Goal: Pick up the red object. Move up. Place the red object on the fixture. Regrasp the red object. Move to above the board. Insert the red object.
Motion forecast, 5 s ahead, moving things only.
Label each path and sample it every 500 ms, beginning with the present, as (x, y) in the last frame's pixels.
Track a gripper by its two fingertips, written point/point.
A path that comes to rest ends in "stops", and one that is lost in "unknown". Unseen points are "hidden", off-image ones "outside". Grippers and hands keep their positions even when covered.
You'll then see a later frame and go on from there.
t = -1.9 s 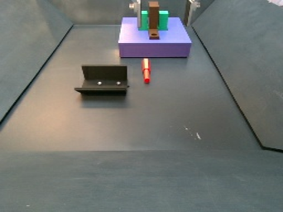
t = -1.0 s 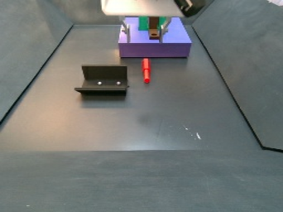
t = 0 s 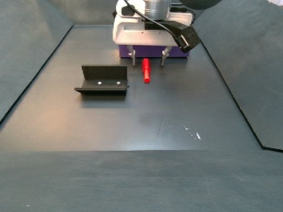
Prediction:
red peg: (146, 70) (146, 70) (148, 70) (148, 70) (148, 69) (149, 68) (149, 59) (142, 54) (128, 55) (114, 57) (106, 59)
gripper: (134, 63)/(160, 64) (135, 64)/(160, 65) (134, 64)/(160, 65) (140, 64)/(151, 64) (141, 63)/(152, 64) (142, 63)/(153, 63) (142, 48)/(154, 49) (133, 46)/(146, 47) (121, 45)/(135, 47) (106, 44)/(121, 45) (91, 41)/(107, 42)

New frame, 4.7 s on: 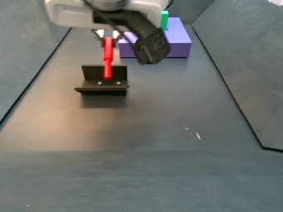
red peg: (108, 57) (105, 61) (103, 65) (104, 68) stops
gripper: (99, 43)/(115, 45) (88, 37)/(104, 38) (94, 50)/(109, 51) (95, 53)/(110, 54) (95, 53)/(110, 54) (96, 55)/(111, 56) (84, 47)/(117, 51) (74, 34)/(108, 44) (76, 37)/(110, 50) (81, 41)/(115, 51) (84, 44)/(119, 49)

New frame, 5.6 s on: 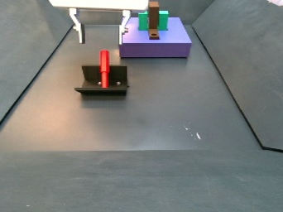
red peg: (105, 68) (105, 68) (105, 68) (105, 68) (105, 68) (102, 68) (103, 67) (102, 66) (94, 30) (88, 2) hidden
gripper: (82, 42)/(118, 44) (85, 41)/(119, 43) (82, 53)/(115, 57) (84, 59)/(116, 62) (85, 59)/(116, 62) (95, 60)/(109, 61) (96, 60)/(111, 61) (94, 58)/(109, 59) (85, 23)/(102, 25) outside outside

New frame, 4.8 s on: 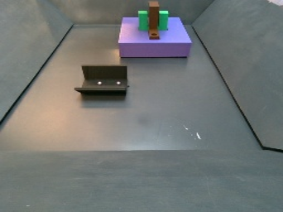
red peg: hidden hidden hidden hidden hidden (150, 4) (152, 14) (155, 17) (154, 21) (154, 25) (153, 27)
gripper: outside outside outside outside outside outside (144, 4)/(157, 5) (148, 7)/(160, 7) (147, 14)/(159, 15) (146, 19)/(158, 19) (146, 20)/(158, 20)

